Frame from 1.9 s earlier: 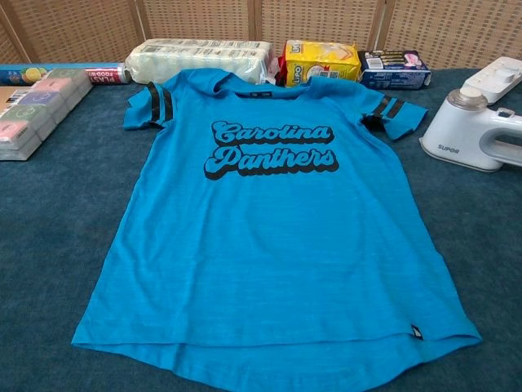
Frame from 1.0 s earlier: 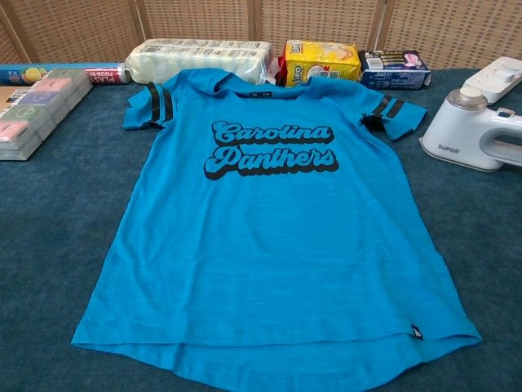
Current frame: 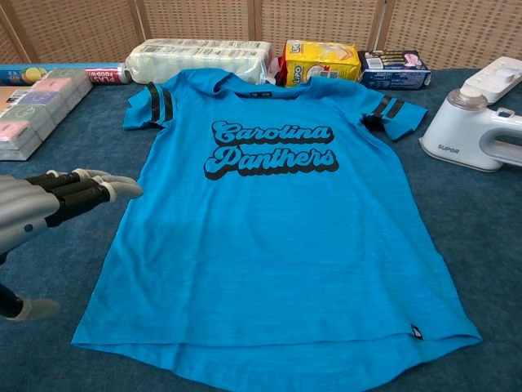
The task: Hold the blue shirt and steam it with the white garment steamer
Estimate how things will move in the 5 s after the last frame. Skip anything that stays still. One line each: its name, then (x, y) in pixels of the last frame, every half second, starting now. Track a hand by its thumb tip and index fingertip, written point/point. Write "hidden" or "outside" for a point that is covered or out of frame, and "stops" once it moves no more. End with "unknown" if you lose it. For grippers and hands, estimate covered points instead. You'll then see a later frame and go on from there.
left robot hand: (57, 308)/(140, 192) (76, 339)/(162, 226) (98, 349)/(182, 242) (114, 333)/(192, 236) (132, 308)/(197, 237) (147, 289)/(175, 268) (146, 286)/(158, 279) (132, 264)/(160, 236) (113, 265)/(162, 203) (130, 268)/(187, 194) (150, 279)/(215, 190)

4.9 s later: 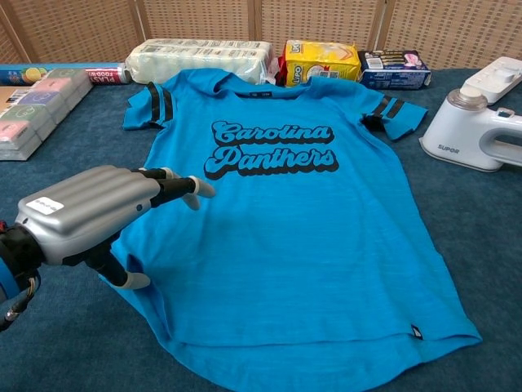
left robot hand: (148, 281)/(214, 194) (157, 271)/(221, 172) (125, 294)/(197, 207) (99, 308)/(168, 243) (98, 291)/(129, 278) (99, 294)/(114, 289) (103, 281)/(106, 279) (107, 272)/(106, 268) (111, 271)/(109, 267) (113, 270)/(112, 266) (118, 269)/(118, 264)

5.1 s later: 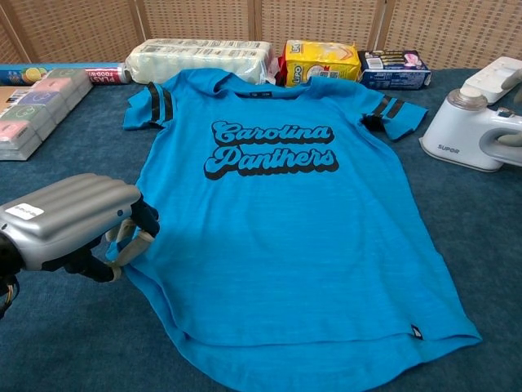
white garment steamer: (482, 134) (482, 134) (482, 134) (487, 131) (488, 131) (485, 114) (485, 97) (438, 106) (401, 138) (369, 167) (340, 180)
right robot hand: (499, 140)/(504, 83) (496, 139)/(497, 91) (498, 141)/(497, 99) (500, 138)/(503, 108) (502, 137)/(502, 112) (499, 125)/(503, 96) (500, 110)/(509, 79) (457, 116)/(458, 83) (420, 145)/(412, 115) (387, 172)/(372, 143) (359, 184)/(345, 156)

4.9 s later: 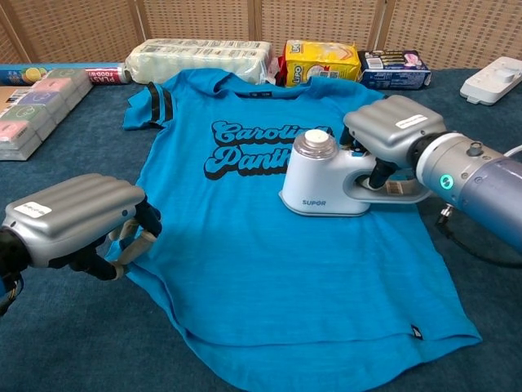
white garment steamer: (343, 178) (318, 190) (324, 192) (347, 184) (326, 189) (334, 186) (359, 170) (373, 155) (365, 159) (349, 184) (347, 210)
right robot hand: (362, 183)/(349, 154) (338, 194)/(322, 165) (345, 195)/(325, 166) (368, 188)/(348, 160) (348, 192)/(326, 163) (356, 189)/(334, 160) (381, 175)/(360, 146) (393, 161)/(374, 131) (385, 165)/(366, 135) (371, 188)/(349, 158) (372, 214)/(348, 182)

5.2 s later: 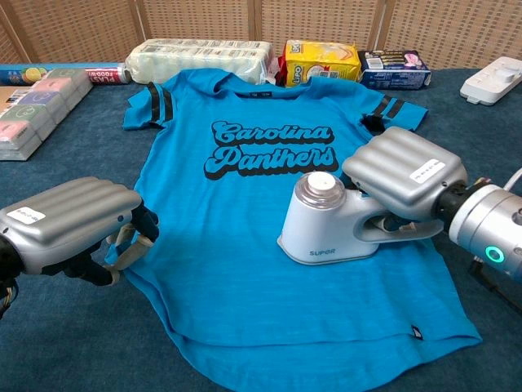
white garment steamer: (349, 220) (352, 205) (368, 177) (373, 164) (347, 183) (349, 191) (425, 138) (475, 111) (489, 114) (480, 123) (477, 127)
right robot hand: (376, 223)/(351, 191) (377, 207)/(351, 176) (390, 181)/(368, 151) (394, 168)/(373, 140) (370, 187)/(346, 157) (374, 193)/(349, 163) (449, 142)/(432, 111) (501, 118)/(490, 86) (511, 119)/(504, 89) (501, 131)/(496, 100) (496, 136)/(492, 105)

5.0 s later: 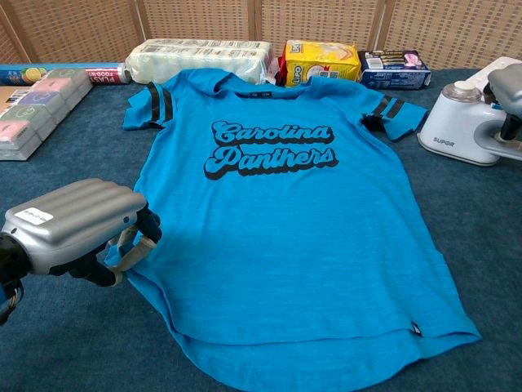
white garment steamer: (477, 127) (477, 129) (479, 132) (480, 134) (480, 135) (483, 137) (489, 140) (480, 136) stops
left robot hand: (121, 274)/(119, 269) (123, 275)/(122, 270) (124, 276)/(122, 271) (124, 276)/(122, 271) (123, 275)/(122, 270) (124, 274)/(123, 269) (126, 274)/(124, 269) (126, 274)/(124, 269) (126, 276)/(124, 271) (120, 278)/(118, 274) (79, 318)/(107, 305)
right robot hand: (496, 136)/(492, 105) (497, 139)/(487, 101) (498, 142)/(484, 94) (499, 143)/(484, 86) (500, 143)/(487, 82) (503, 144)/(489, 81) (509, 148)/(493, 85) (499, 144)/(485, 82) (509, 150)/(496, 88) (502, 141)/(486, 78) (520, 118)/(514, 45)

